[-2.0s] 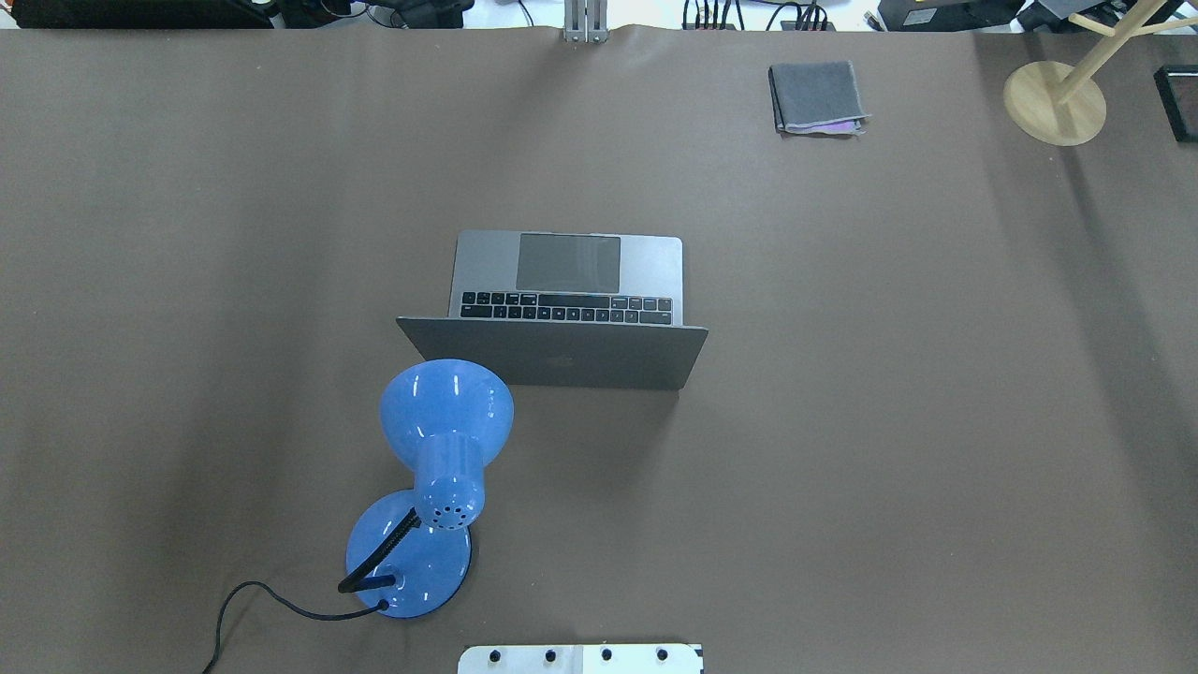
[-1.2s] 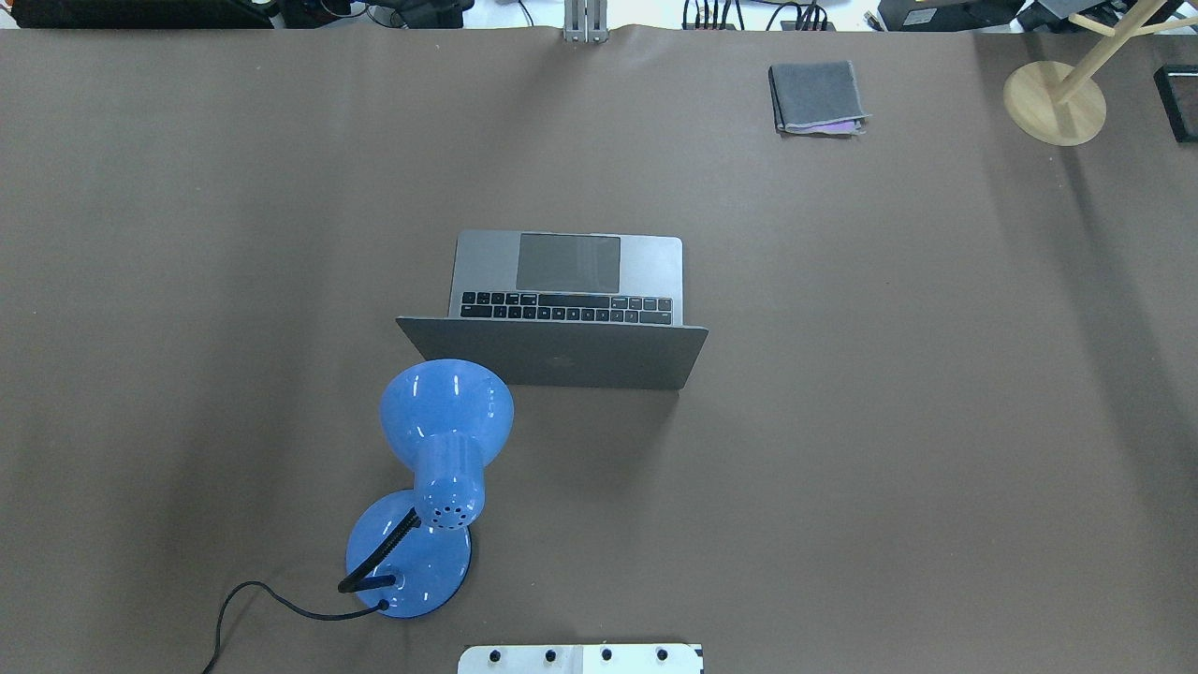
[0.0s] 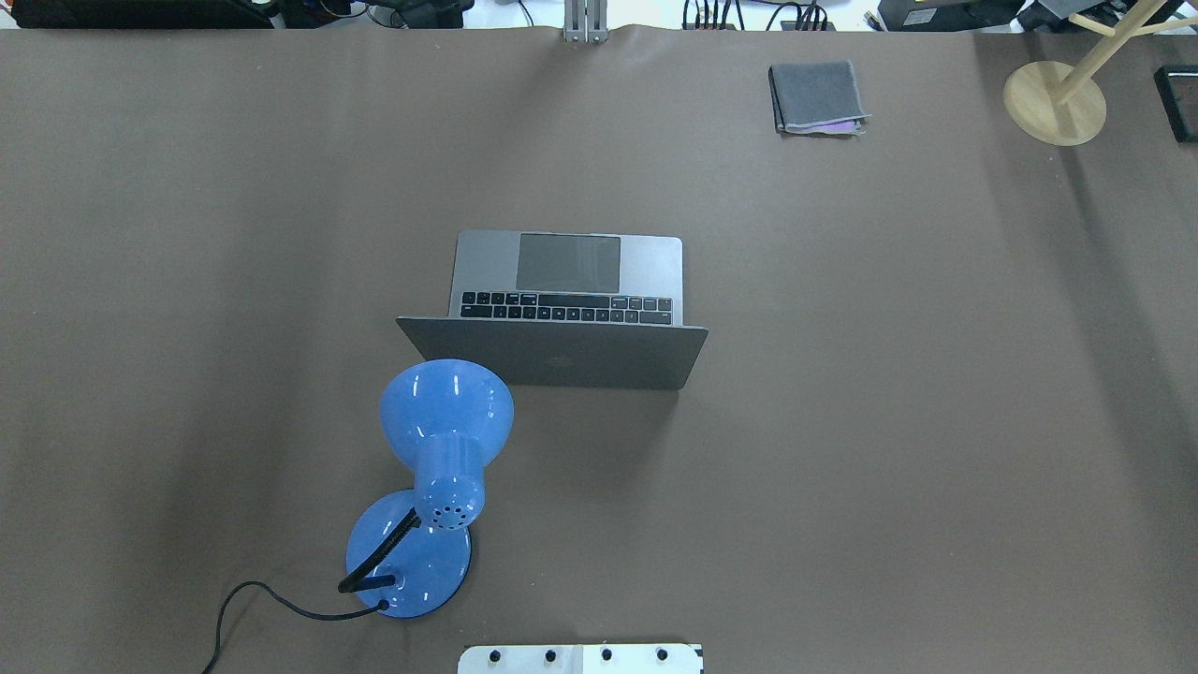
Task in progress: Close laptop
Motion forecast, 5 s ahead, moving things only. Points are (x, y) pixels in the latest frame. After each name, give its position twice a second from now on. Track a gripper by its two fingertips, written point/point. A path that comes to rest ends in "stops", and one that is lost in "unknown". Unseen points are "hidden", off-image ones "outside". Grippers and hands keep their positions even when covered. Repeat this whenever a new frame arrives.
robot's left gripper: outside outside outside outside (47, 155)/(111, 150) (210, 225)/(250, 215) (269, 287)/(269, 287) (322, 363)/(322, 363) (360, 395)/(360, 395) (392, 406)/(392, 406) (417, 409)/(417, 409)
robot's right gripper: outside outside outside (1162, 184)/outside (1002, 176)/(1061, 173) (880, 236)/(932, 248) (837, 326)/(855, 330) (812, 395)/(812, 395) (781, 427)/(781, 427) (742, 417)/(742, 417) (704, 396)/(704, 396)

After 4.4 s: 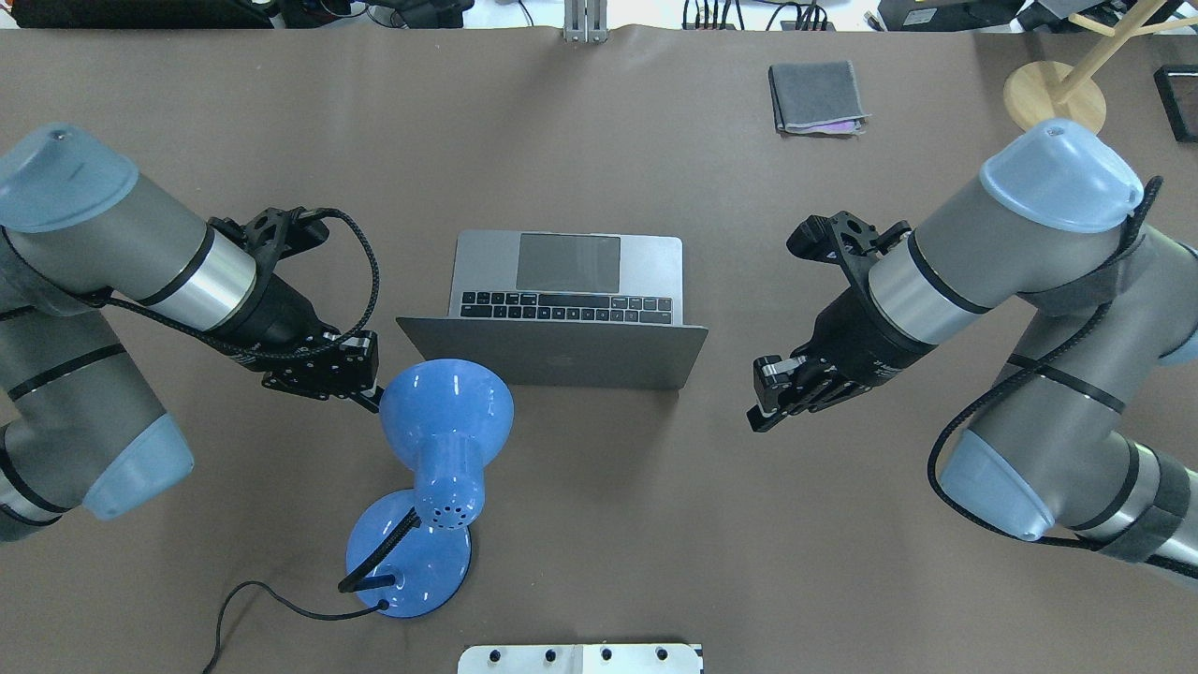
robot's left gripper: (383, 404)/(383, 404) (408, 410)/(408, 410) (446, 411)/(446, 411) (462, 416)/(462, 416) (468, 394)/(468, 394) (476, 339)/(476, 339) (464, 312)/(464, 312) (476, 288)/(476, 288) (479, 255)/(479, 255) stops
robot's right gripper: (754, 423)/(754, 423) (711, 399)/(711, 399) (692, 390)/(692, 390) (679, 374)/(679, 374) (675, 355)/(675, 355) (676, 336)/(676, 336) (661, 297)/(661, 297) (663, 263)/(663, 263) (655, 251)/(655, 251) (644, 237)/(644, 237) (638, 228)/(638, 228)

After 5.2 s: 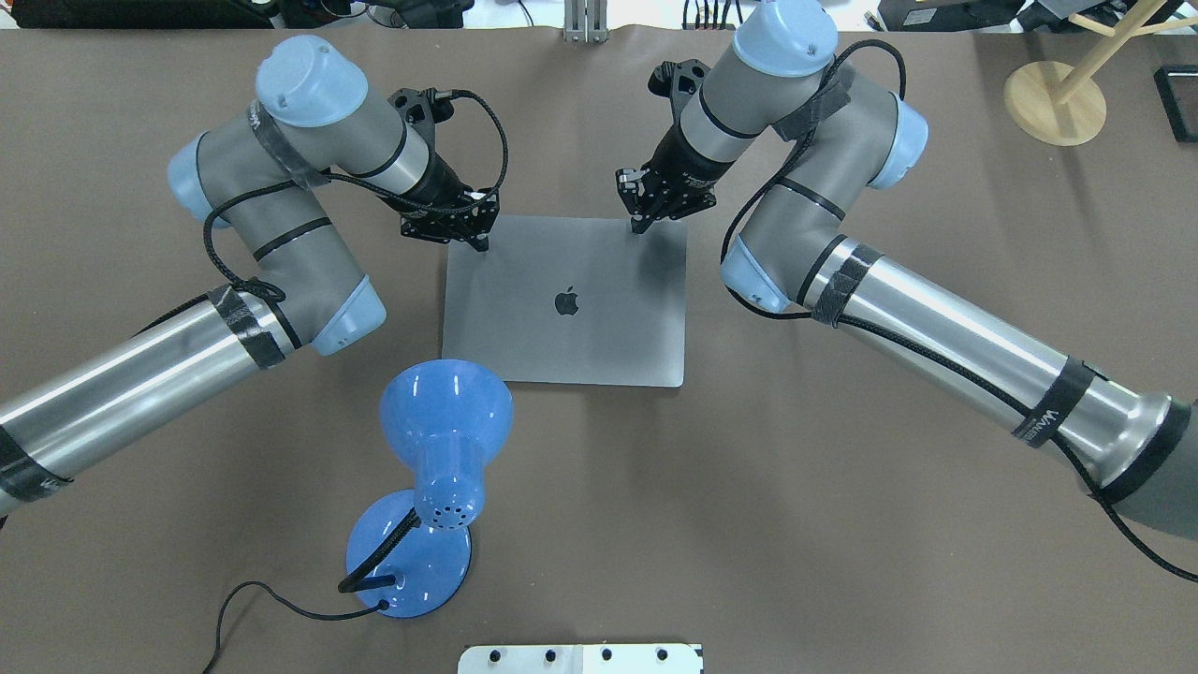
robot's left gripper: (483, 244)/(483, 244) (481, 244)/(481, 244) (479, 249)/(479, 249) (485, 240)/(485, 240) (473, 202)/(476, 201) (356, 123)/(405, 104) (146, 76)/(220, 61) outside/(11, 140) outside outside outside
robot's right gripper: (636, 227)/(636, 227) (633, 230)/(633, 230) (630, 249)/(630, 249) (621, 221)/(621, 221) (646, 158)/(646, 158) (763, 108)/(782, 114) (908, 97)/(969, 108) (1100, 141)/(1169, 133) outside outside outside

